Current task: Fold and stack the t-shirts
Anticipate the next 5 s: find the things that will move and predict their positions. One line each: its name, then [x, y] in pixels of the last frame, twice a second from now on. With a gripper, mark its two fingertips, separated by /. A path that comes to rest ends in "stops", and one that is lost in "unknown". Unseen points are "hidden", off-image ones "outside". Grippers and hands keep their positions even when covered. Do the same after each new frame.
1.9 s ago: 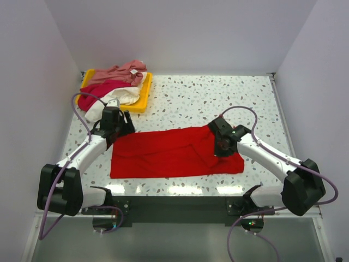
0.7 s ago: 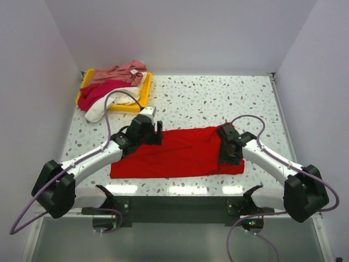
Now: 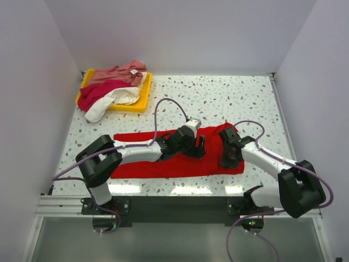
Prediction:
robot's left gripper: [193, 148]/[205, 153] [194, 150]/[206, 154] [193, 151]/[205, 154] [192, 151]/[205, 155] [192, 151]/[204, 155] [191, 151]/[204, 155] [191, 151]/[204, 155] [191, 151]/[204, 155] [189, 152]/[201, 156] [191, 155]/[203, 160] [188, 155]/[200, 160]
robot's right gripper: [224, 166]/[226, 167] [226, 166]/[226, 166] [226, 166]/[227, 167] [228, 164]/[228, 164] [226, 164]/[227, 164] [224, 166]/[227, 167] [225, 167]/[225, 167] [229, 163]/[229, 163] [236, 164]/[236, 164] [239, 168]/[239, 168] [226, 164]/[237, 166]

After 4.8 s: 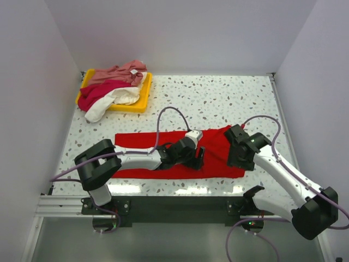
robot's left gripper: [191, 158]/[203, 163] [157, 138]/[171, 138] [139, 142]/[153, 140] [137, 142]/[151, 140] [136, 144]/[150, 142] [135, 143]/[149, 142] [134, 139]/[148, 137] [122, 137]/[136, 133] [121, 137]/[134, 133] stops
robot's right gripper: [233, 166]/[244, 169] [208, 165]/[214, 164] [202, 167]/[205, 167] [203, 168]/[203, 168] [199, 169]/[199, 169] [199, 169]/[199, 169] [195, 160]/[207, 159] [217, 129]/[228, 132] [225, 126]/[233, 129] [228, 132]/[228, 132] [237, 136]/[237, 136]

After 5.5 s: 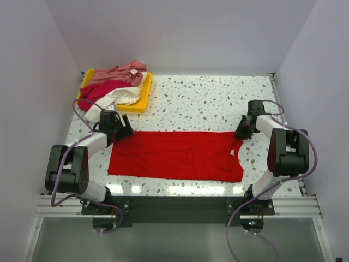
red t-shirt: [176, 156] [178, 156] [178, 155] [178, 153] [181, 151] [187, 150] [190, 152] [190, 152] [189, 151] [188, 150] [188, 148]
robot's left gripper: [120, 136]/[133, 131] [119, 136]/[133, 132] [126, 147]/[140, 144] [129, 147]/[143, 145] [141, 149]/[154, 146] [149, 158]/[163, 156] [156, 171]/[170, 171] [151, 162]/[167, 161] [147, 160]/[163, 160] [150, 164]/[166, 164] [155, 167]/[170, 167]
robot's right gripper: [235, 137]/[237, 138] [232, 126]/[244, 132] [206, 144]/[219, 146] [202, 145]/[215, 149] [201, 140]/[214, 143] [204, 128]/[216, 131] [203, 122]/[216, 125] [210, 101]/[227, 104] [214, 133]/[231, 136] [210, 139]/[227, 142] [207, 123]/[222, 127]

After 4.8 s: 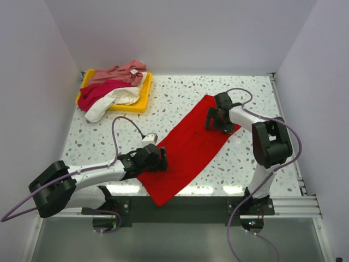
red t-shirt: [187, 150] [190, 144] [190, 144] [190, 144] [191, 141] [191, 137] stops
robot's left gripper: [152, 164]/[167, 164] [165, 182]/[180, 183] [171, 178]/[185, 180] [175, 184]/[190, 187] [179, 191]/[194, 195] [190, 192]/[205, 197] [185, 177]/[200, 181] [154, 175]/[170, 177] [150, 178]/[167, 179] [149, 179]/[165, 179] [149, 181]/[164, 181]
robot's right gripper: [208, 129]/[224, 133] [201, 110]/[215, 113] [198, 106]/[214, 108] [193, 130]/[208, 132] [192, 128]/[206, 130] [191, 121]/[206, 123] [201, 129]/[218, 130] [204, 170]/[220, 171] [206, 181]/[222, 183] [203, 189]/[219, 190] [205, 189]/[222, 191]

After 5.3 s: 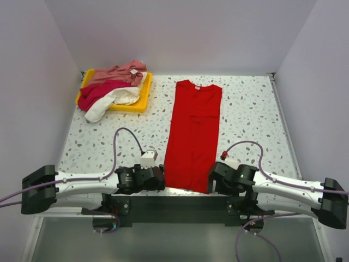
red t-shirt: [193, 137] [193, 137] [193, 137] [193, 137] [193, 137] [192, 138] [192, 136] [193, 131] [194, 125] [194, 121] [194, 120]
robot's left gripper: [149, 181]/[165, 182] [149, 181]/[164, 182] [152, 179]/[165, 180] [154, 179]/[164, 180] [160, 180]/[167, 181] [164, 182]/[164, 182] [164, 185]/[164, 185] [170, 165]/[170, 165] [171, 141]/[171, 141] [172, 127]/[172, 127] [172, 120]/[177, 120]
robot's right gripper: [208, 190]/[225, 193] [207, 192]/[220, 193] [207, 191]/[210, 192] [204, 189]/[204, 189] [203, 189]/[204, 189] [205, 189]/[206, 189] [209, 189]/[209, 189] [205, 166]/[205, 166] [211, 144]/[211, 144] [212, 129]/[212, 129] [213, 126]/[214, 126]

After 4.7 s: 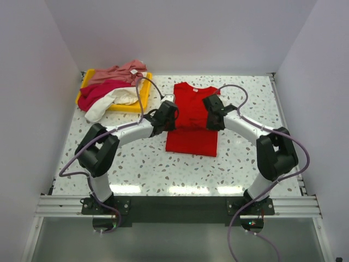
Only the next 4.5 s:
robot's left gripper: [172, 125]/[172, 125] [168, 114]/[182, 115] [153, 125]/[169, 127] [153, 142]/[168, 143] [157, 143]/[171, 144] [160, 146]/[171, 147] [162, 146]/[172, 146] [162, 145]/[171, 145] [165, 146]/[168, 146] [168, 147]/[168, 147]
robot's right gripper: [213, 128]/[213, 128] [208, 122]/[220, 124] [213, 125]/[229, 128] [211, 148]/[225, 151] [210, 151]/[222, 153] [212, 152]/[219, 153] [212, 151]/[218, 152] [212, 151]/[217, 152] [212, 151]/[216, 151] [213, 152]/[213, 152]

